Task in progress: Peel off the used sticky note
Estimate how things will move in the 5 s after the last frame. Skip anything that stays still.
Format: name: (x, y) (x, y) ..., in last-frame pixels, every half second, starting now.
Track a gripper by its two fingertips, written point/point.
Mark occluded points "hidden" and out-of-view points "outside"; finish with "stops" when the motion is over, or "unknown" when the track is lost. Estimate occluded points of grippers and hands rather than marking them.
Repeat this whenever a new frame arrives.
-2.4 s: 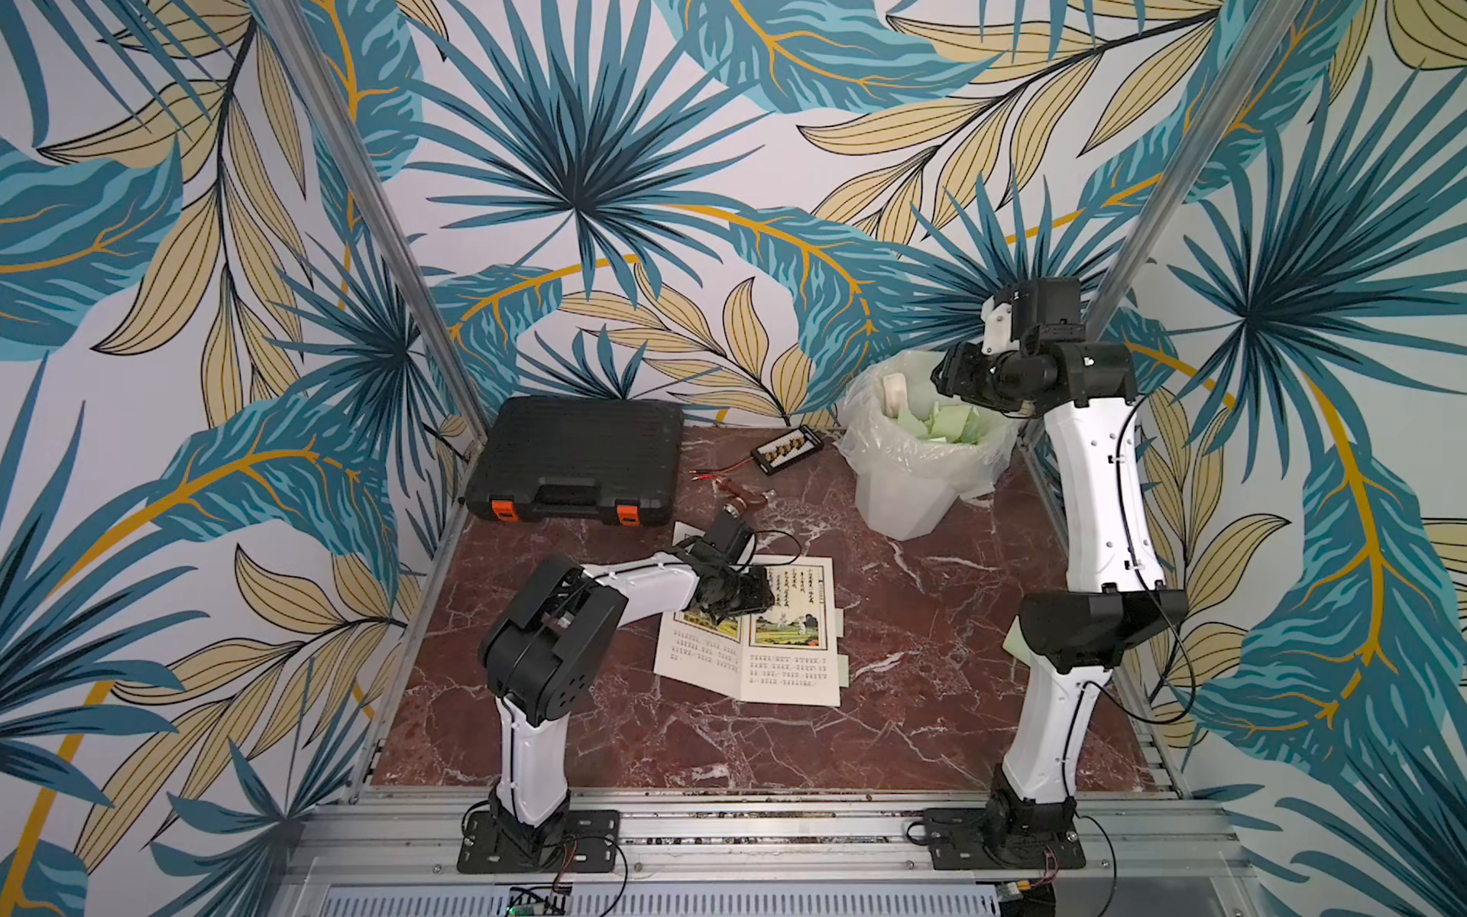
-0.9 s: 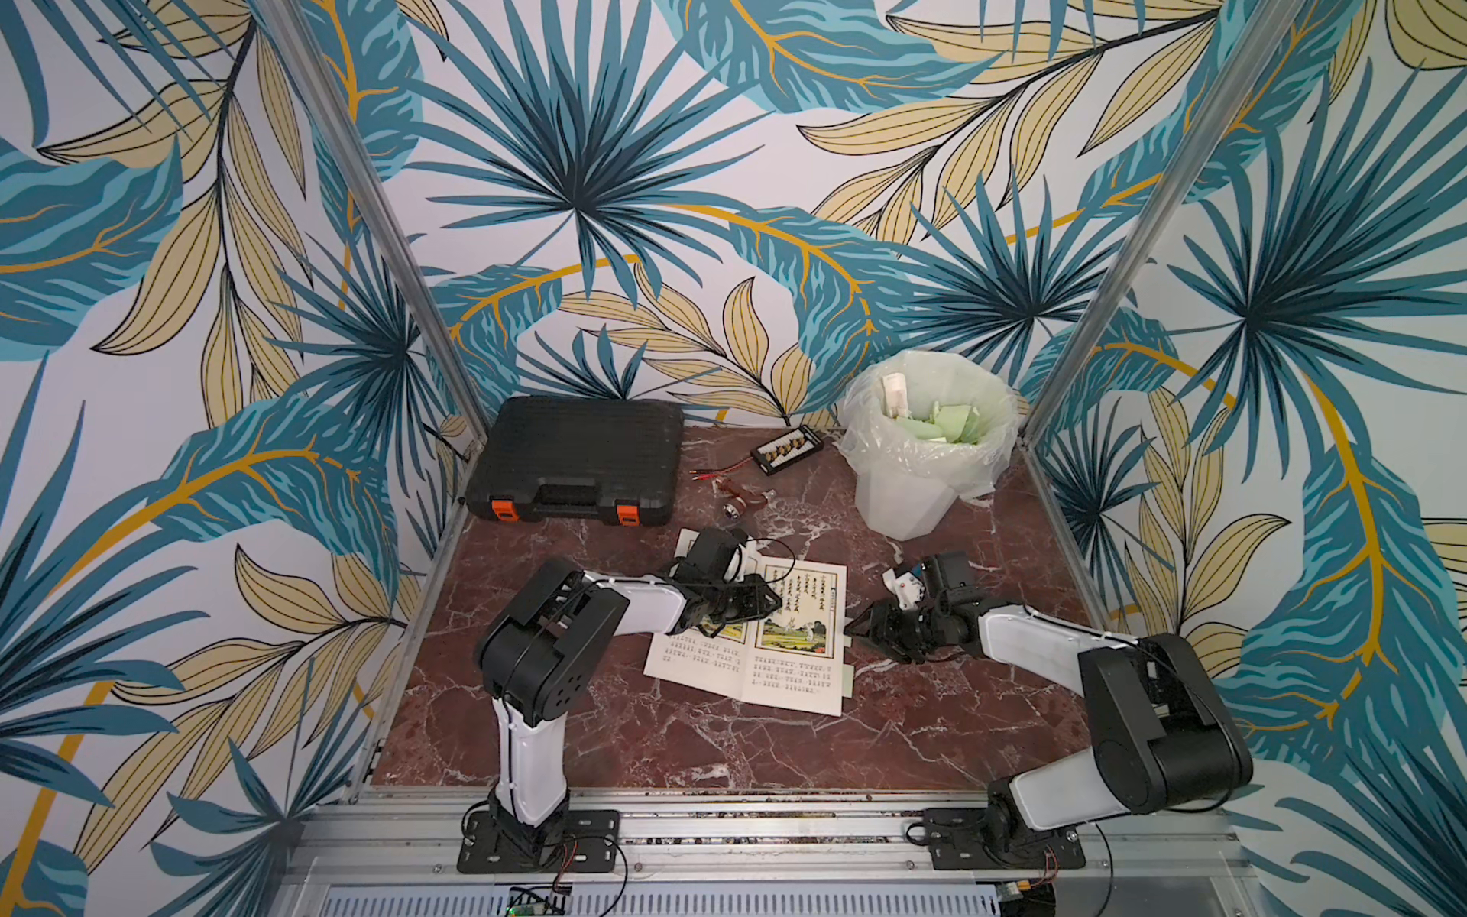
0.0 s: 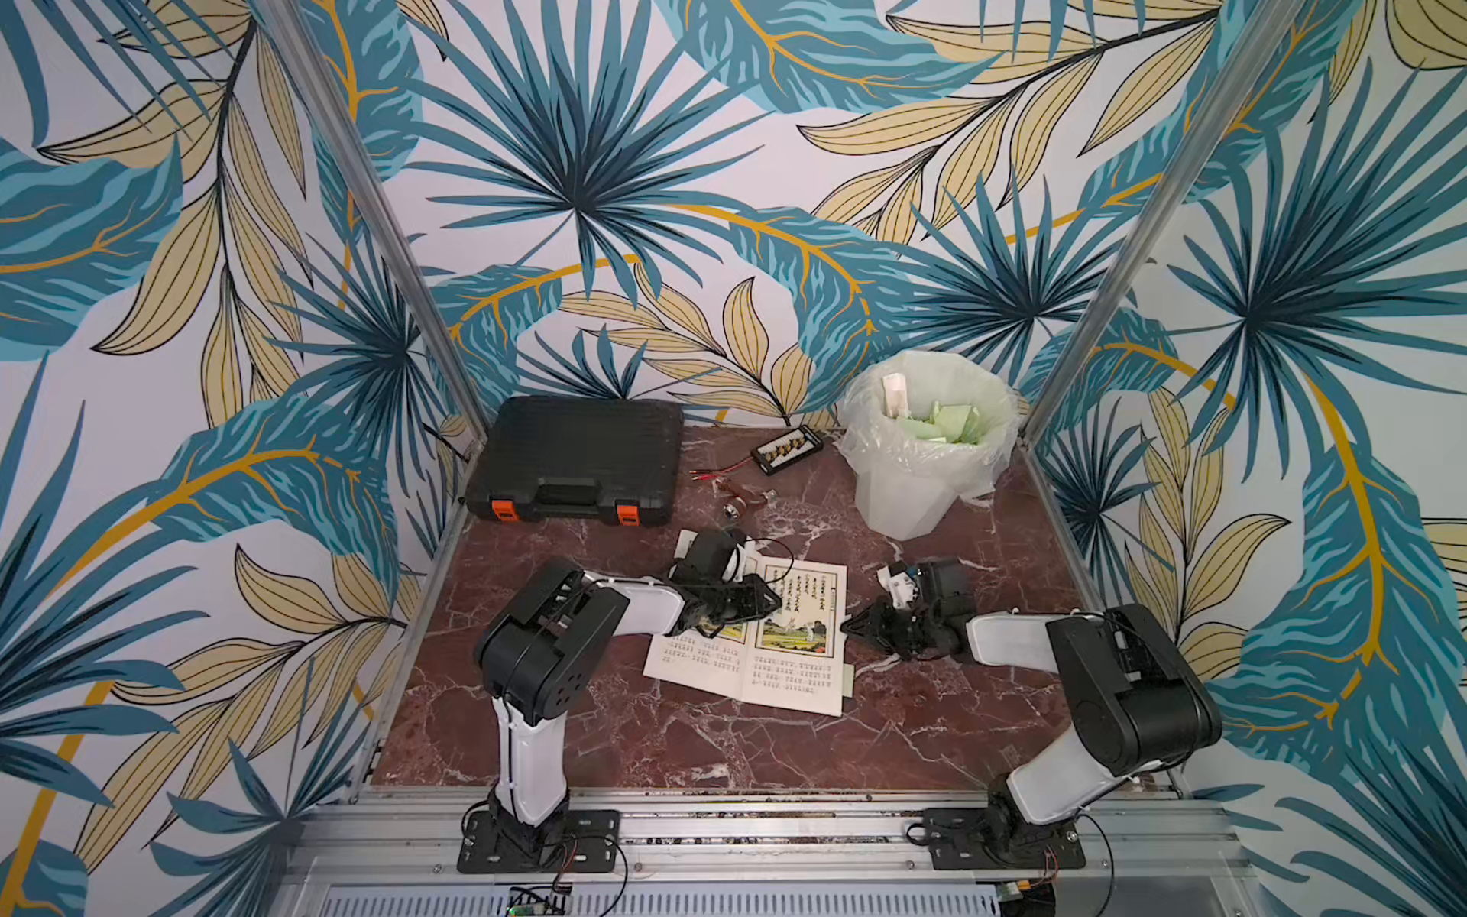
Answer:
green sticky note: (834, 626) (834, 622) (830, 614) hidden hidden hidden hidden hidden hidden hidden (798, 591)
green sticky note: (837, 679) (836, 673) (834, 665) hidden hidden hidden hidden hidden hidden hidden (805, 656)
robot's left gripper: (770, 609)/(780, 607) (770, 610)/(780, 607) (766, 617)/(794, 611) (775, 633)/(810, 634) (769, 622)/(805, 624) (774, 592)/(811, 594) (776, 599)/(809, 604) (781, 605)/(802, 609) stops
robot's right gripper: (845, 624)/(847, 626) (844, 619)/(845, 619) (840, 610)/(840, 610) (817, 589)/(817, 589) (800, 579)/(800, 579) (797, 580)/(797, 580) (796, 580)/(796, 580) (794, 582)/(795, 582) (796, 580)/(797, 580) (796, 580)/(796, 580) (806, 588)/(806, 588)

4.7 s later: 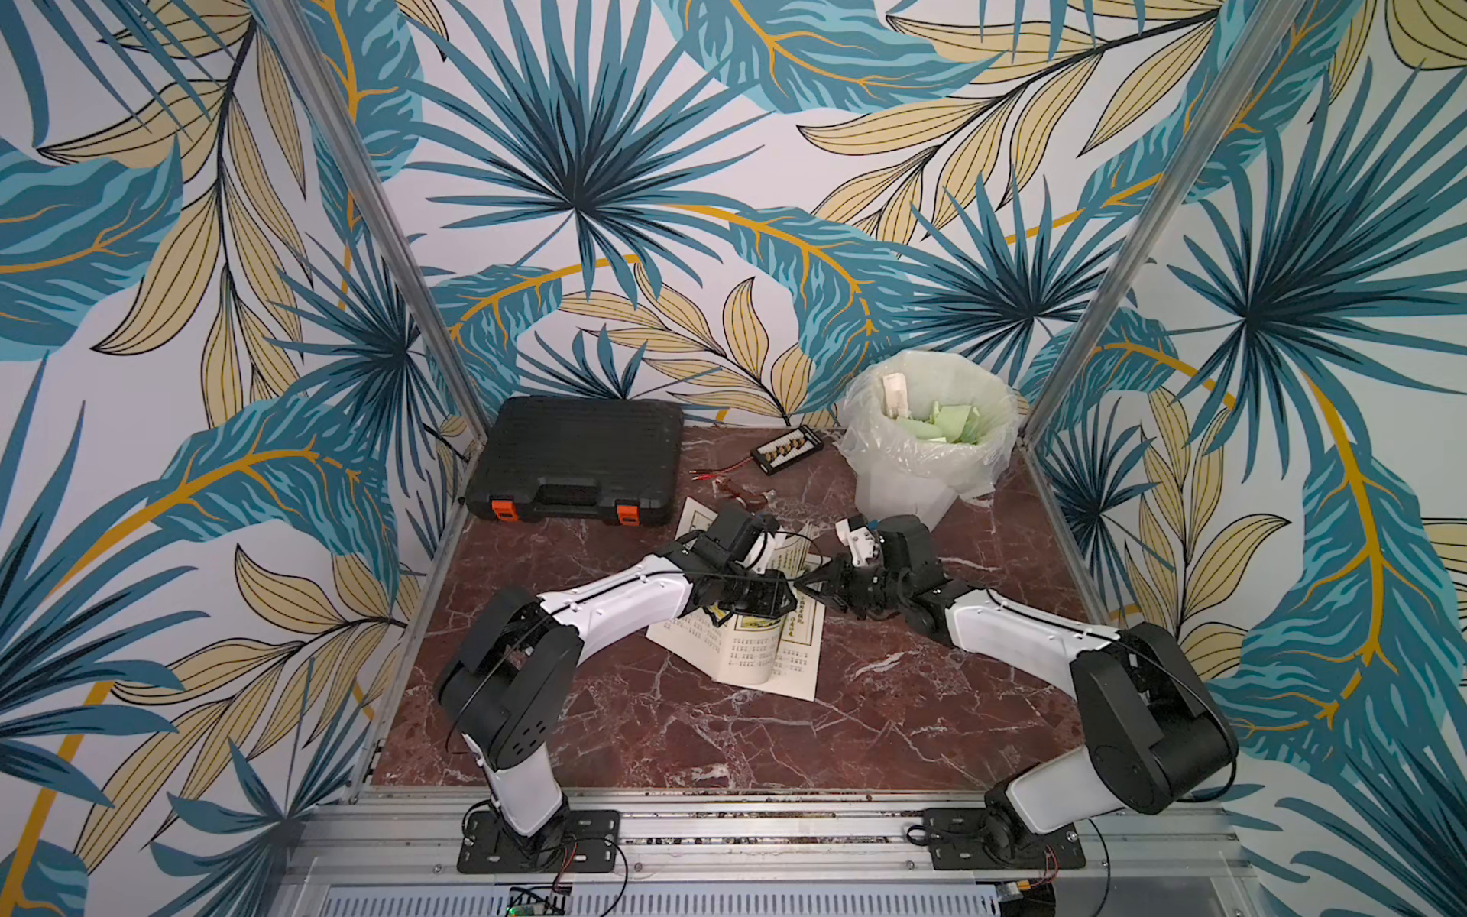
green sticky note: hidden (798, 591) (806, 588) (817, 572) (836, 523) (892, 424) (920, 420) hidden (924, 429) stops
green sticky note: hidden (805, 656) (806, 667) (808, 667) (811, 662) (819, 661) (823, 668) (823, 669) (823, 669) (823, 669) (834, 660)
robot's left gripper: (780, 602)/(795, 604) (778, 601)/(798, 602) (778, 598)/(781, 598) (705, 579)/(706, 579) (650, 622)/(652, 622) (654, 626)/(655, 625) stops
robot's right gripper: (797, 582)/(797, 582) (811, 594)/(811, 594) (815, 598)/(815, 598) (822, 600)/(822, 600) (846, 525)/(846, 525) (919, 397)/(919, 397) (934, 397)/(958, 414) (880, 431)/(898, 444) (795, 581)/(813, 591) (771, 614)/(789, 623) (768, 603)/(768, 603)

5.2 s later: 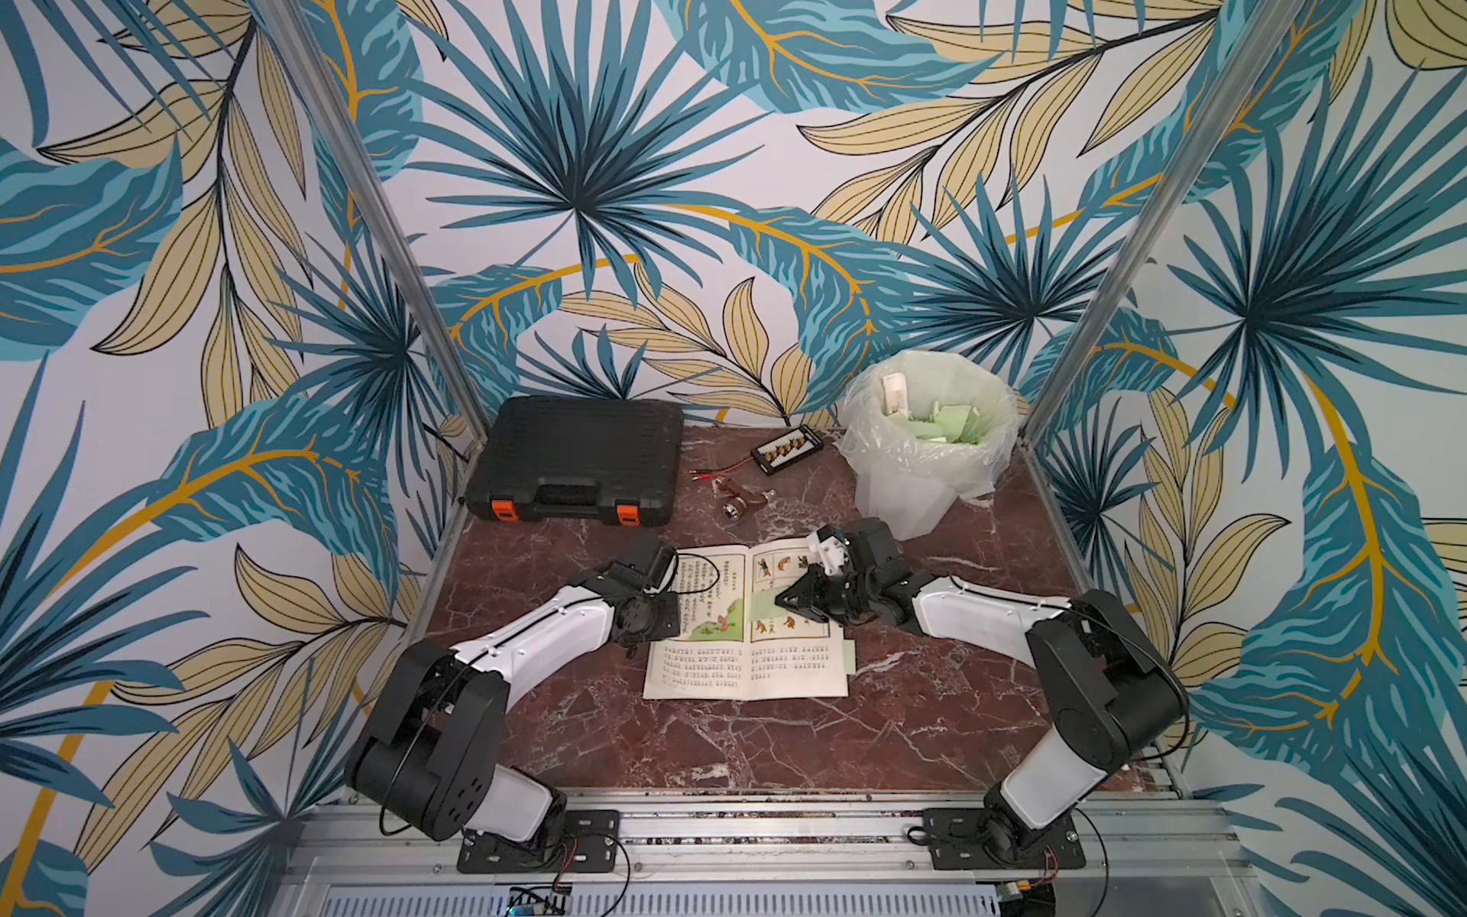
green sticky note: (775, 605) (803, 577) (873, 466) (918, 410) (924, 429) stops
green sticky note: (839, 656) (833, 678) (832, 692) stops
robot's left gripper: (661, 624)/(662, 623) (662, 623)/(664, 623) (664, 625)/(666, 625) (666, 627)/(667, 627) (653, 626)/(677, 624) (650, 603)/(687, 599) (657, 603)/(693, 598) (711, 603)/(742, 609) (762, 657)/(784, 665) (807, 667)/(819, 676) (772, 671)/(786, 673)
robot's right gripper: (779, 599)/(779, 599) (823, 571)/(823, 571) (870, 455)/(870, 455) (939, 400)/(945, 405) (945, 389)/(971, 407) (924, 453)/(945, 465) (767, 619)/(781, 621) (722, 592)/(735, 593) (718, 603)/(730, 605) (778, 591)/(792, 595) (845, 653)/(861, 661)

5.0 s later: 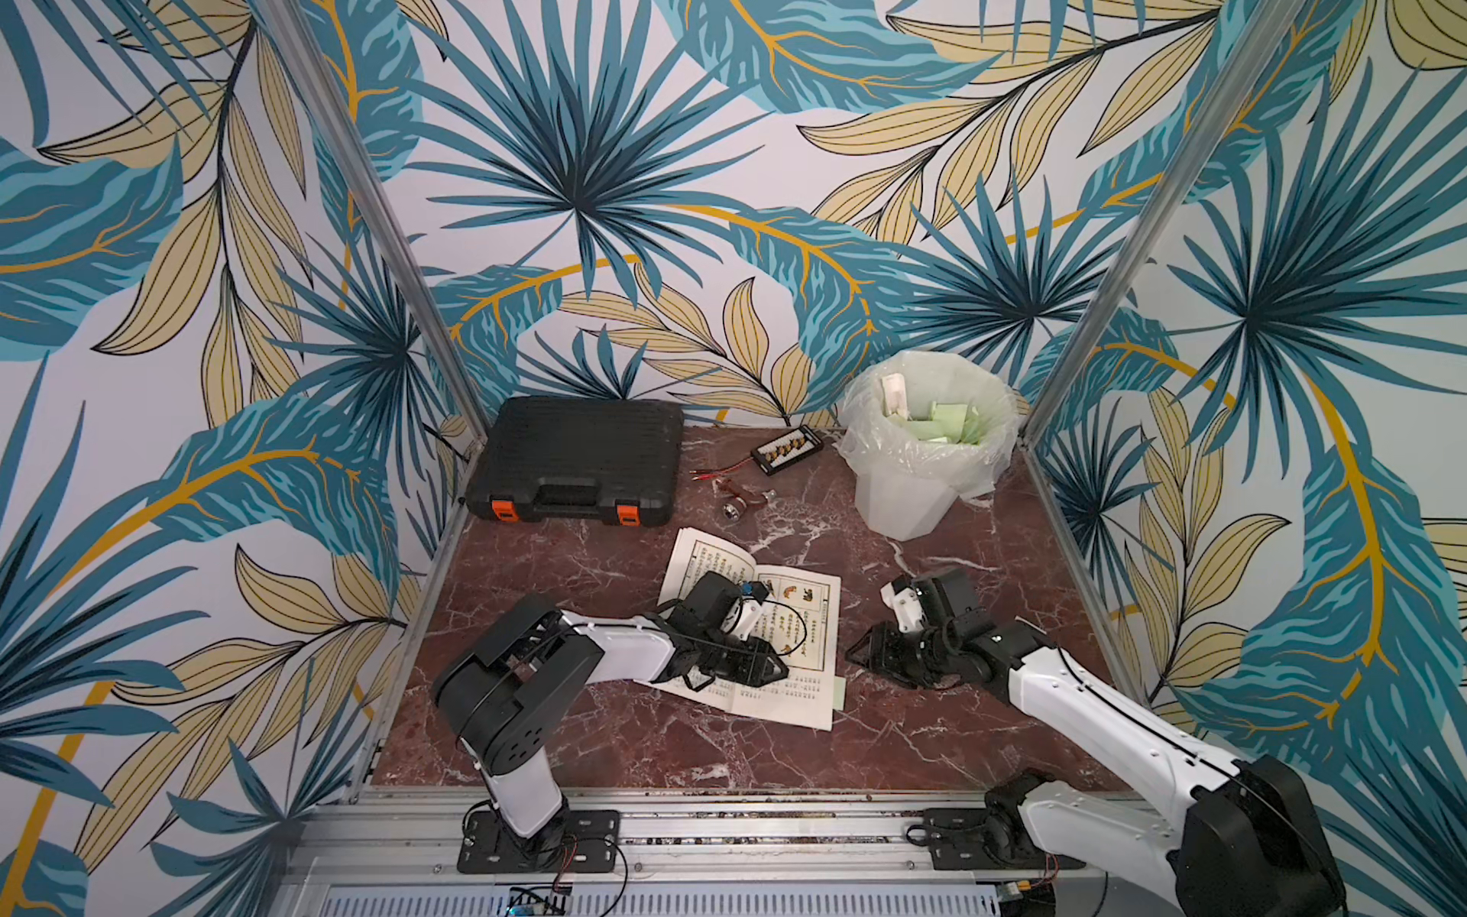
green sticky note: (830, 692) (829, 692) (828, 692) (828, 692) (826, 676) (810, 652) (783, 647) (766, 649) (772, 654) (793, 666) (815, 675)
robot's left gripper: (772, 671)/(786, 673) (772, 670)/(785, 673) (771, 670)/(785, 672) (771, 670)/(785, 672) (756, 665)/(785, 669) (744, 645)/(779, 651) (735, 631)/(772, 636) (739, 626)/(773, 628) (727, 630)/(728, 630) (677, 656)/(678, 656) (665, 672)/(666, 672)
robot's right gripper: (844, 653)/(861, 660) (848, 703)/(863, 714) (831, 686)/(841, 694) (839, 690)/(841, 691) (838, 672)/(838, 672) (820, 641)/(820, 641) (782, 628)/(782, 628) (761, 638)/(761, 638) (763, 640)/(763, 640) (810, 662)/(811, 662) (833, 671)/(833, 672)

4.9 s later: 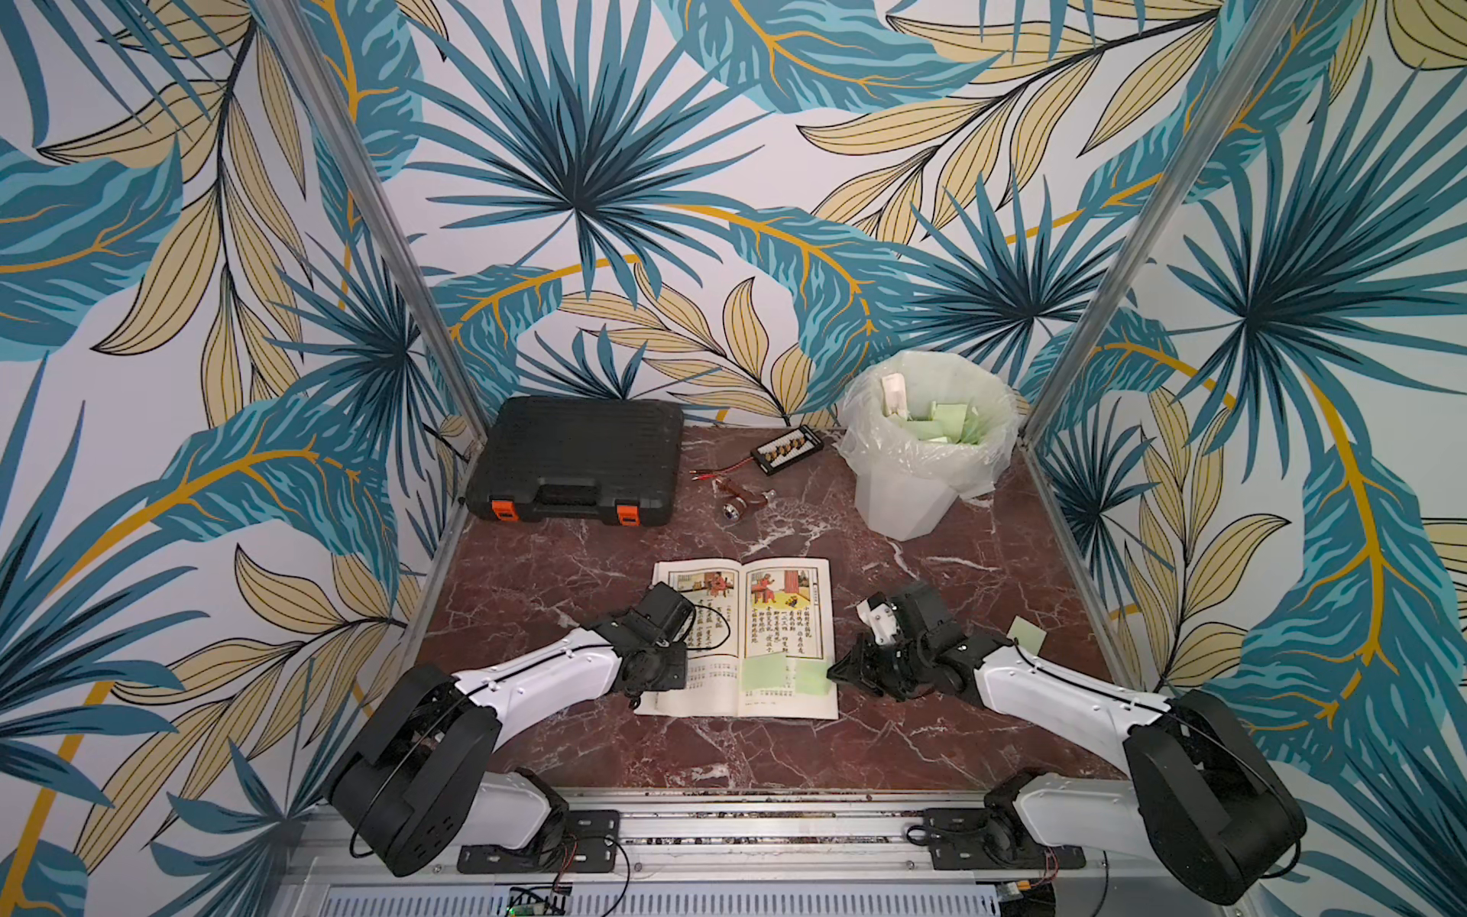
illustrated book: (738, 637) (736, 633) (697, 626) (697, 626) (700, 624) (714, 616) (727, 608) (746, 614) (771, 624) stops
green sticky note: (809, 676) (850, 669) (867, 645) (903, 479) (924, 419) stops
robot's left gripper: (665, 673)/(666, 673) (659, 669)/(661, 669) (653, 668)/(655, 668) (655, 663)/(657, 663) (658, 663)/(660, 663) (676, 648)/(678, 648) (716, 620)/(718, 620) (798, 625)/(800, 626) (813, 639)/(814, 640) stops
robot's right gripper: (829, 671)/(829, 671) (867, 668)/(867, 668) (884, 659)/(885, 659) (921, 458)/(921, 458) (947, 370)/(966, 380) (937, 377)/(959, 387) (869, 461)/(884, 467) (859, 524)/(872, 529) (841, 572)/(850, 577) (828, 588)/(834, 594) (819, 590)/(823, 596)

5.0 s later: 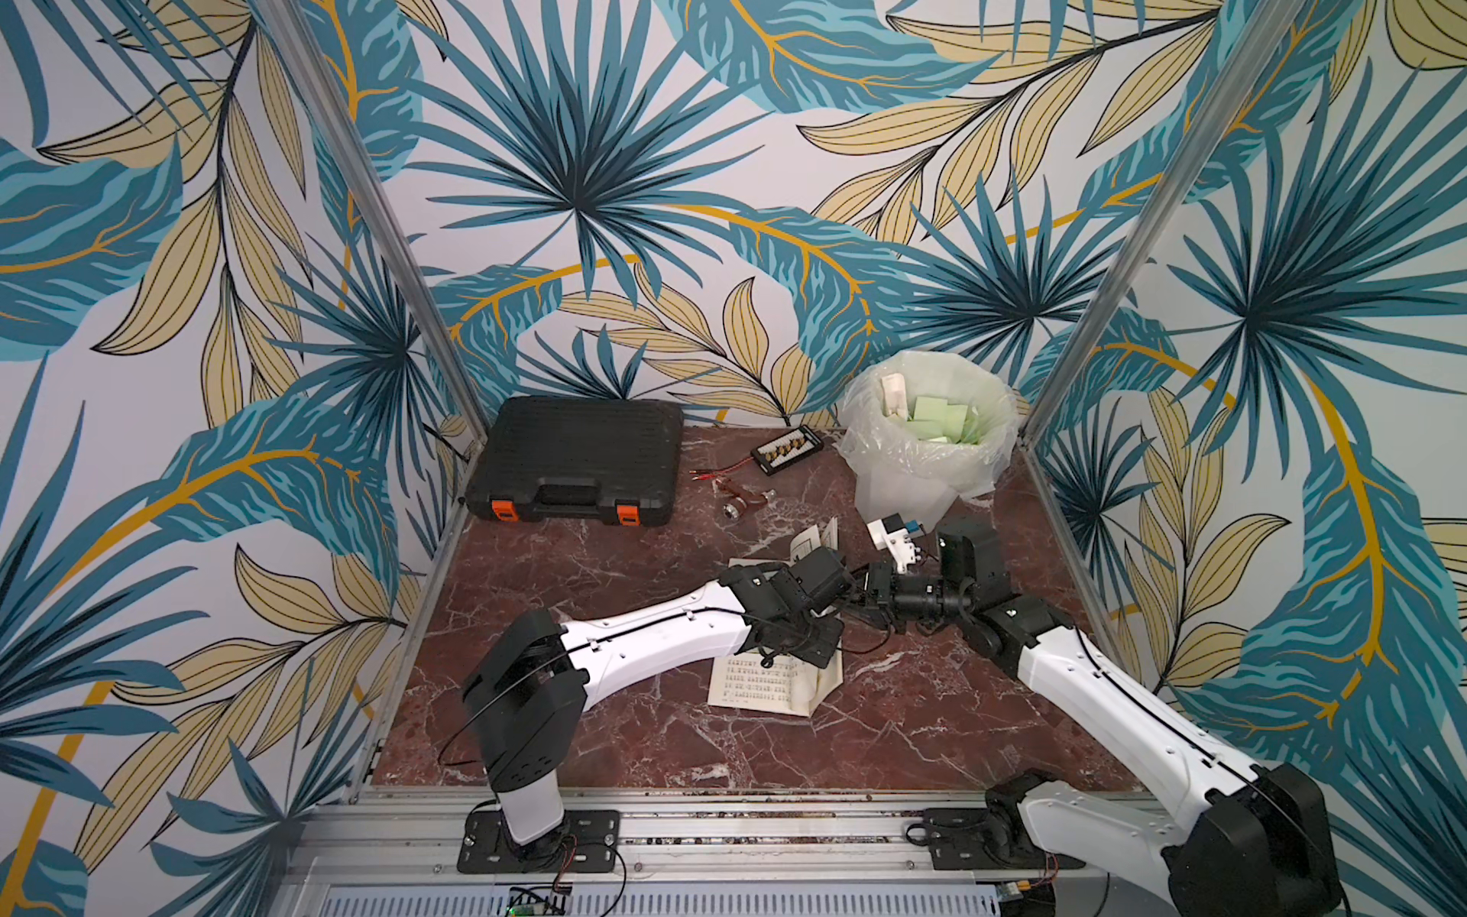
illustrated book: (779, 626) (783, 626) (793, 626) (814, 634) (802, 646) (800, 645) (794, 637) stops
robot's left gripper: (822, 642)/(824, 643) (811, 653)/(812, 654) (803, 657)/(804, 658) (778, 633)/(780, 633) (726, 662)/(728, 662) (724, 666)/(726, 666) (719, 668)/(727, 670) (736, 627)/(765, 629) (805, 652)/(817, 652) (808, 665)/(810, 665) (809, 664)/(810, 663)
robot's right gripper: (819, 590)/(823, 596) (815, 600)/(820, 605) (832, 605)/(838, 610) (859, 628)/(867, 634) (848, 643)/(855, 649) (814, 616)/(819, 622) (788, 613)/(790, 615) (787, 616)/(789, 617) (788, 616)/(789, 617) (808, 620)/(814, 625) (840, 651)/(851, 660)

